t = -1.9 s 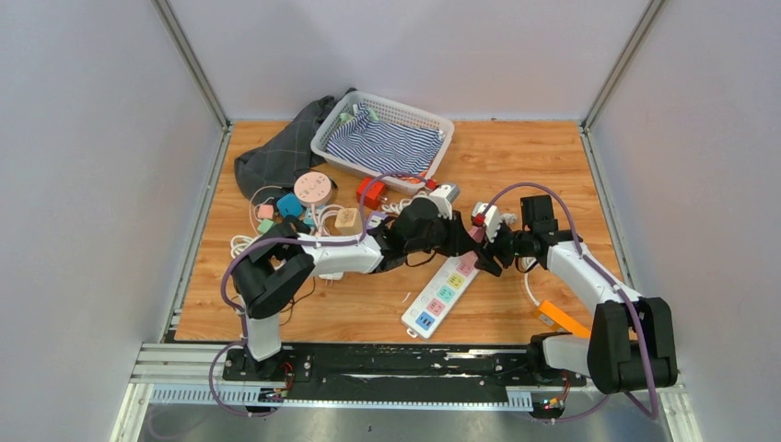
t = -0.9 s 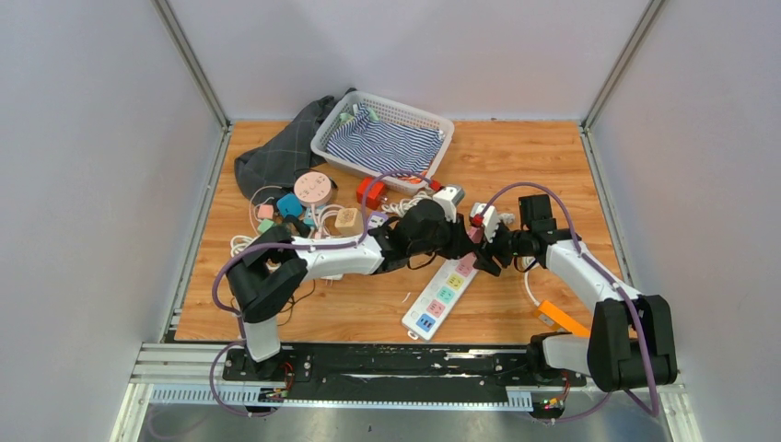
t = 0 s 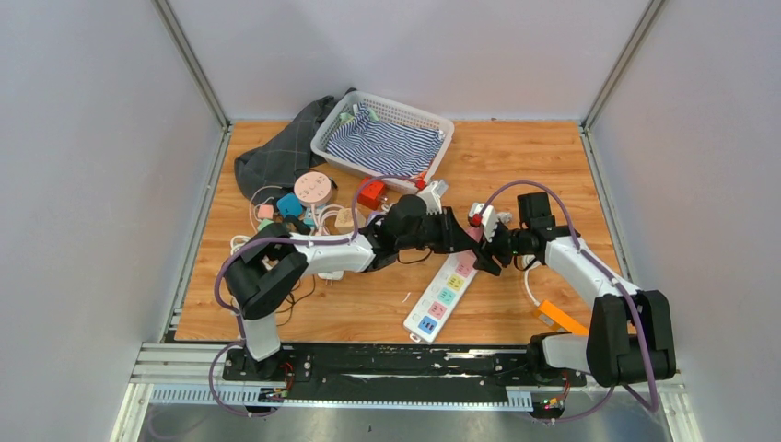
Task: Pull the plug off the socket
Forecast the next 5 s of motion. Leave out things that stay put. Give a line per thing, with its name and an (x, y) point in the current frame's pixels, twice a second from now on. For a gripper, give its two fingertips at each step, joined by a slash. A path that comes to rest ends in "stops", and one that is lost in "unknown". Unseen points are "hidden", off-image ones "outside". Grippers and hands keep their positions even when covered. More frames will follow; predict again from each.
flat pink plug: (472, 234) (458, 232) (416, 214) (373, 177) (347, 153) hidden (345, 198) (348, 201) (348, 201) hidden (348, 201)
robot's left gripper: (474, 246)/(477, 246) (452, 244)/(455, 245) (411, 224)/(414, 227) (355, 179)/(360, 180) (343, 168)/(348, 168) (336, 186)/(341, 186) (330, 188)/(350, 186) (328, 188)/(352, 186) (320, 189)/(353, 186) (347, 197)/(374, 196) (409, 241)/(435, 261)
robot's right gripper: (475, 265)/(483, 246) (475, 268)/(489, 240) (485, 259)/(501, 225) (487, 275)/(499, 242) (491, 278)/(503, 245) (492, 278)/(504, 245) (493, 278)/(504, 245) (493, 278)/(504, 245) (493, 279)/(504, 245) (491, 277)/(503, 241) (483, 261)/(497, 230)

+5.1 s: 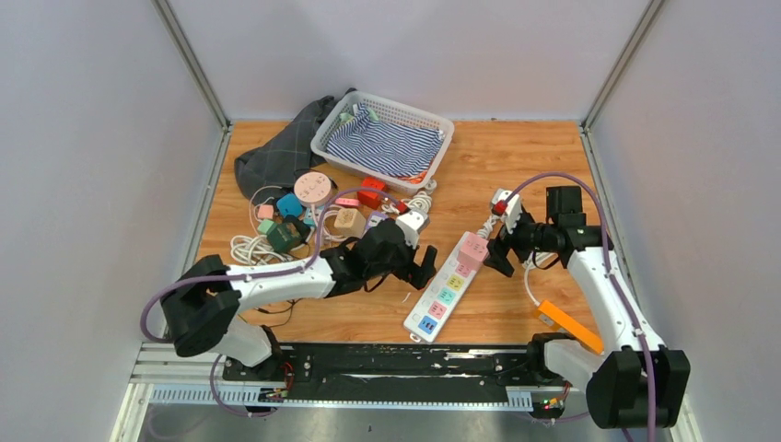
pink cube socket adapter: (473, 250) (473, 250) (473, 250) (475, 252) (481, 255) (488, 258) stops
robot's left gripper: (408, 251)/(436, 271) (414, 276)/(441, 299) (424, 288)/(450, 313) (428, 292)/(450, 314) (434, 294)/(455, 316) (439, 294)/(460, 317) stops
robot's right gripper: (484, 262)/(500, 232) (484, 265)/(501, 236) (484, 266)/(500, 237) (478, 265)/(492, 237) (477, 261)/(492, 233) (481, 265)/(494, 243) stops

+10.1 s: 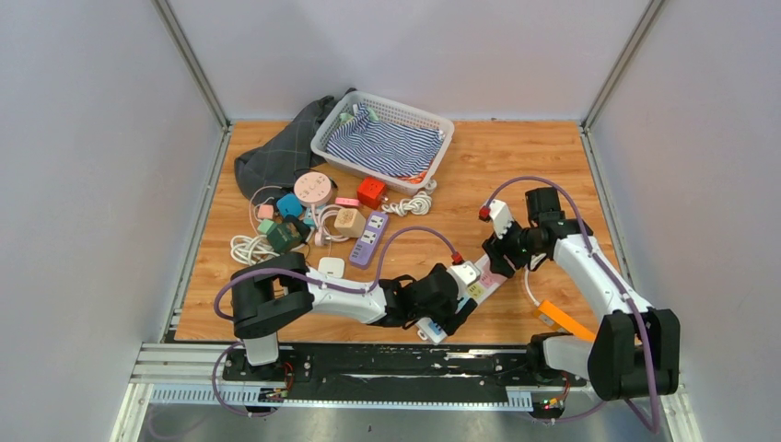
robot's right gripper: (492, 269)/(504, 251) (485, 271)/(494, 252) (491, 268)/(503, 251) (489, 268)/(501, 251) (485, 270)/(494, 252) (486, 268)/(497, 251) (483, 276)/(498, 250) (503, 253)/(527, 224) (486, 276)/(503, 248) (487, 271)/(499, 254) (492, 266)/(505, 249)

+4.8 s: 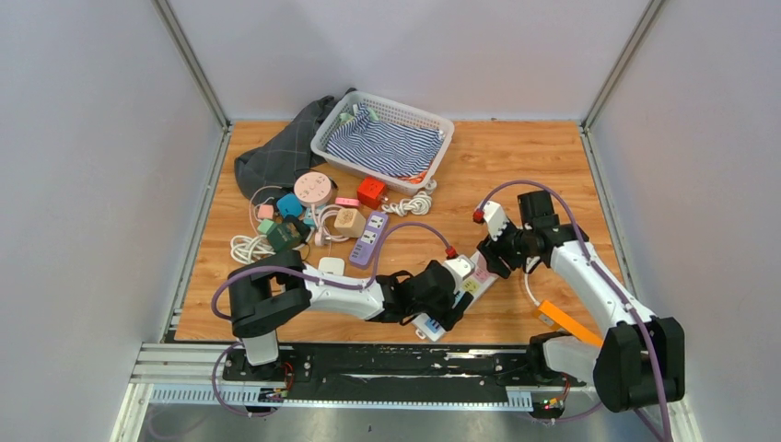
pink cube socket adapter: (489, 260) (488, 260) (490, 261) (490, 261) (489, 261) (488, 262) (485, 262) (481, 259) (475, 262) stops
robot's left gripper: (440, 293)/(461, 314) (440, 292)/(461, 313) (441, 291)/(462, 312) (439, 292)/(461, 313) (439, 292)/(460, 313) (438, 291)/(459, 313) (434, 257)/(458, 289) (419, 247)/(443, 283) (434, 263)/(449, 306) (459, 260)/(477, 298) (465, 249)/(490, 282)
robot's right gripper: (488, 268)/(501, 250) (487, 270)/(497, 251) (493, 268)/(506, 252) (492, 269)/(504, 250) (482, 283)/(489, 263) (489, 274)/(500, 255) (489, 275)/(499, 257) (481, 273)/(489, 256) (475, 279)/(481, 261) stops

